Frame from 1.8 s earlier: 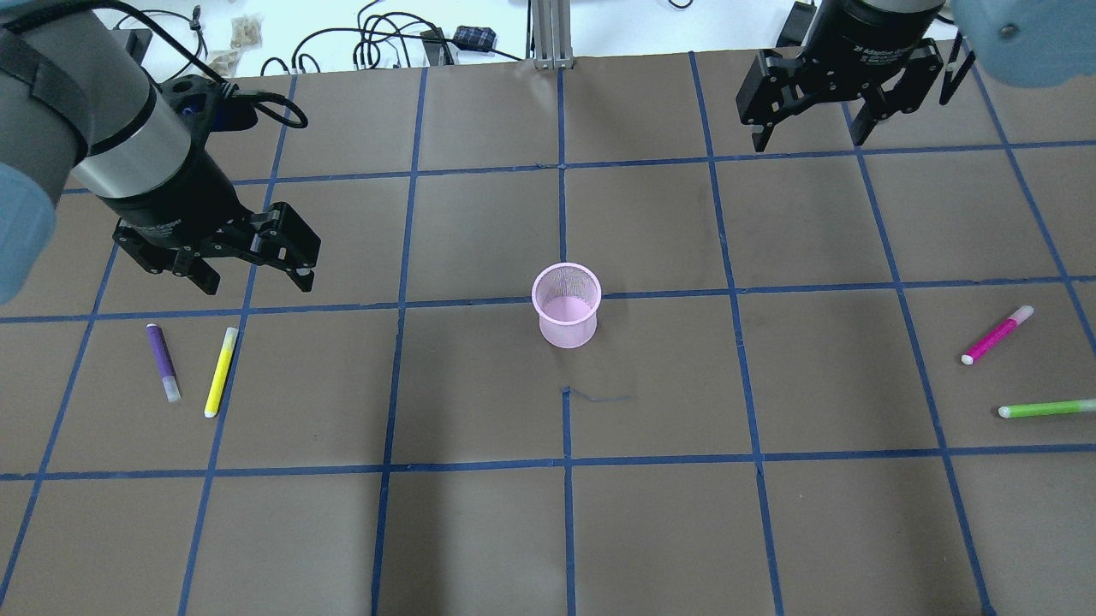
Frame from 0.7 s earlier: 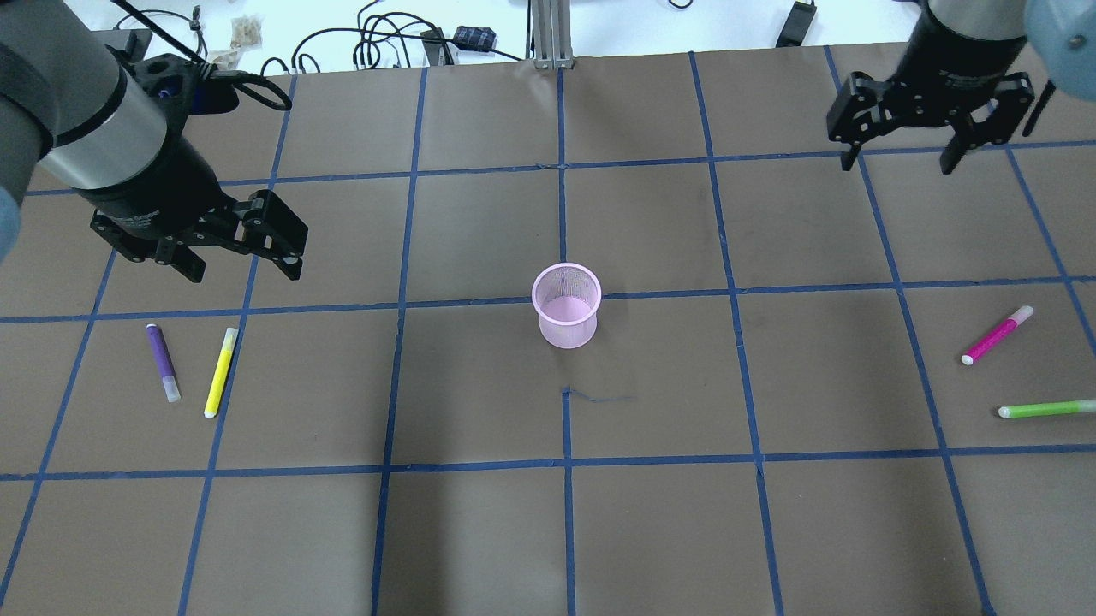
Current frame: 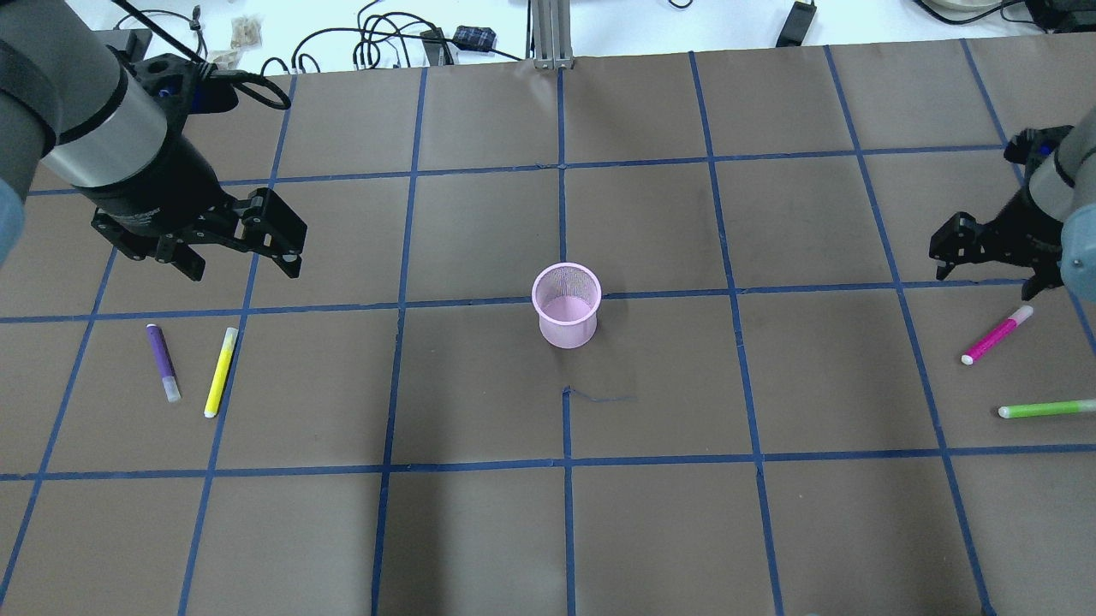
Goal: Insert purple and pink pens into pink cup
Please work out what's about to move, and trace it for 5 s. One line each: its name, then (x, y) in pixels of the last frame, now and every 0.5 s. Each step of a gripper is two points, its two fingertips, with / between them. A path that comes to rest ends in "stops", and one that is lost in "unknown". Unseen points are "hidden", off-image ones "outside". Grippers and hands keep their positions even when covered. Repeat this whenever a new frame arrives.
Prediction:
pink pen: (997, 335) (997, 335) (997, 335) (997, 329) (996, 309) (932, 279) (743, 265) (606, 262) (553, 266) (543, 274) (563, 302)
robot's left gripper: (207, 273)/(295, 270) (199, 273)/(286, 268) (163, 274)/(250, 263) (119, 283)/(206, 264) (71, 298)/(160, 275) (43, 298)/(130, 273) (59, 285)/(136, 260) (50, 308)/(120, 279) (52, 321)/(117, 291) (72, 329)/(132, 299) (111, 327)/(164, 292)
robot's right gripper: (944, 273)/(1023, 293) (954, 326)/(1026, 351) (949, 336)/(1011, 358) (967, 354)/(990, 362) (998, 343)/(1013, 347) (927, 305)/(942, 311) (708, 278)/(719, 288) (554, 276)/(563, 288) (524, 274)/(531, 286) (510, 278)/(516, 291) (504, 277)/(515, 301)

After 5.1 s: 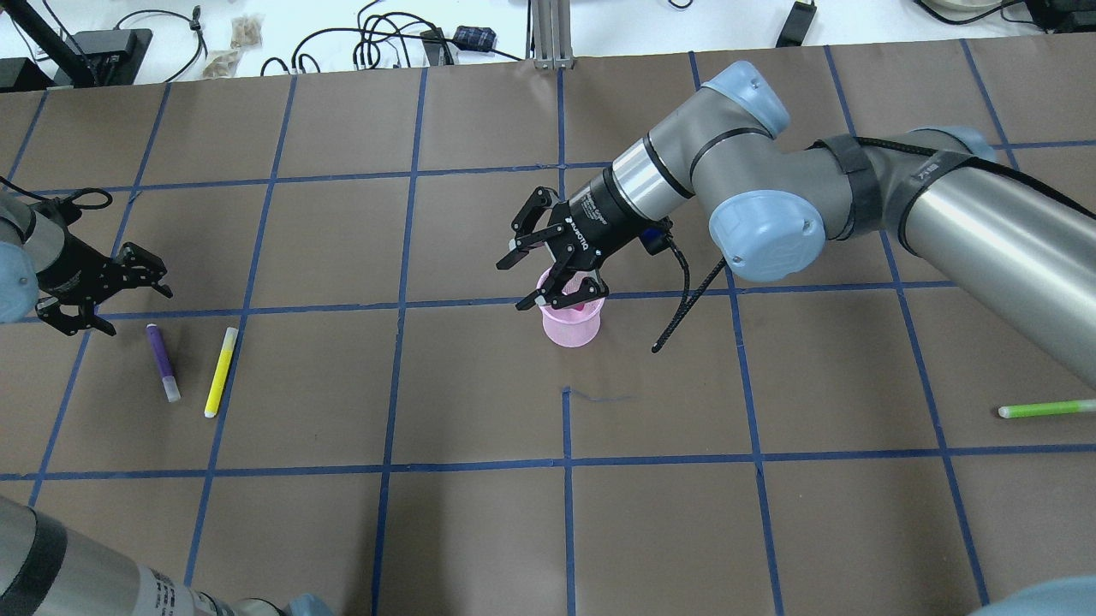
purple pen: (163, 363) (163, 363) (166, 363) (162, 321) (152, 242) (266, 182) (400, 174) (495, 193) (536, 239) hidden hidden
robot's left gripper: (115, 329)/(167, 294) (134, 340)/(180, 308) (151, 338)/(165, 329) (142, 329)/(152, 323) (125, 212)/(137, 207) (242, 136)/(254, 132) (377, 134)/(388, 128) (461, 157)/(471, 149) (505, 196)/(515, 188) (521, 225)/(531, 217) (522, 239)/(531, 232)
robot's right gripper: (503, 269)/(518, 302) (534, 186)/(568, 250) (622, 154)/(691, 197) (733, 124)/(823, 132) (752, 144)/(842, 144) (759, 143)/(846, 139) (760, 138)/(846, 137) (767, 144)/(853, 139) stops

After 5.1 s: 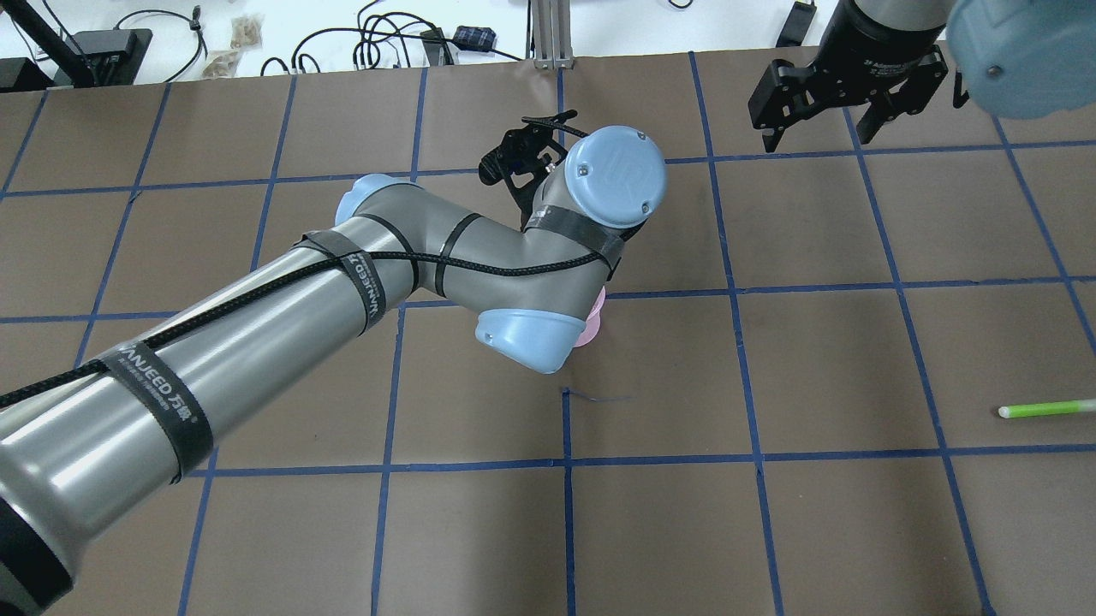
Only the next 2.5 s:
robot's left gripper: (522, 241)/(532, 233) (523, 249)/(545, 233) (495, 239)/(555, 209) (405, 201)/(473, 190) (290, 184)/(363, 180) (224, 232)/(304, 233)

